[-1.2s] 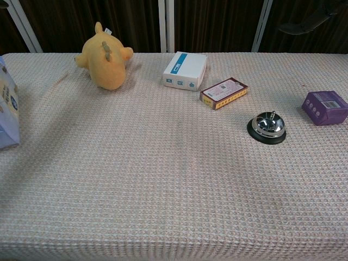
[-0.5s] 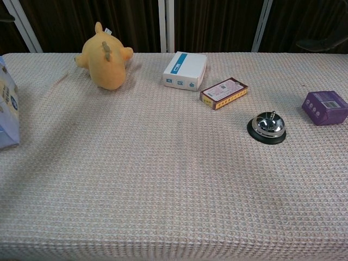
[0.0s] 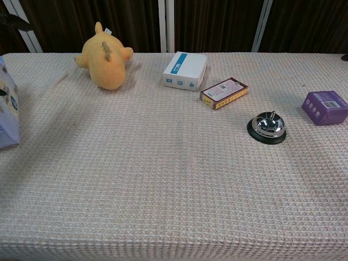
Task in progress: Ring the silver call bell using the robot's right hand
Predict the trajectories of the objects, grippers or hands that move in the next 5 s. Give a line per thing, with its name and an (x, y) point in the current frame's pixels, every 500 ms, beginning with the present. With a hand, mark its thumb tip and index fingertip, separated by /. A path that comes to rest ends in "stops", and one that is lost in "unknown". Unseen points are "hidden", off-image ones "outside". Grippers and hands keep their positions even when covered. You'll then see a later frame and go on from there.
left robot hand: (6, 94)/(32, 28) (0, 114)/(16, 55) outside outside (0, 114)/(2, 58) (0, 114)/(2, 58) (0, 114)/(4, 57) (0, 115)/(5, 59) (0, 116)/(6, 60) (0, 118)/(7, 61) (0, 118)/(9, 62)
right robot hand: (347, 106)/(342, 58) (333, 125)/(314, 84) (311, 126)/(280, 94) (311, 125)/(275, 102) (312, 132)/(276, 111) (310, 135)/(275, 113) (306, 129)/(271, 106) (309, 132)/(274, 110) (308, 133)/(274, 108) (308, 135)/(273, 111) (307, 128)/(272, 104)

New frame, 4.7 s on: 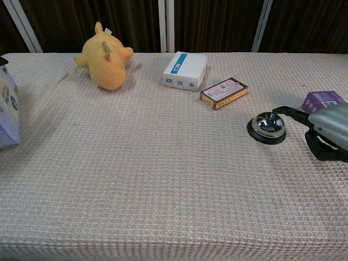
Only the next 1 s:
right robot hand: (308, 134)/(273, 111) (307, 124)/(272, 100) (306, 131)/(272, 105)

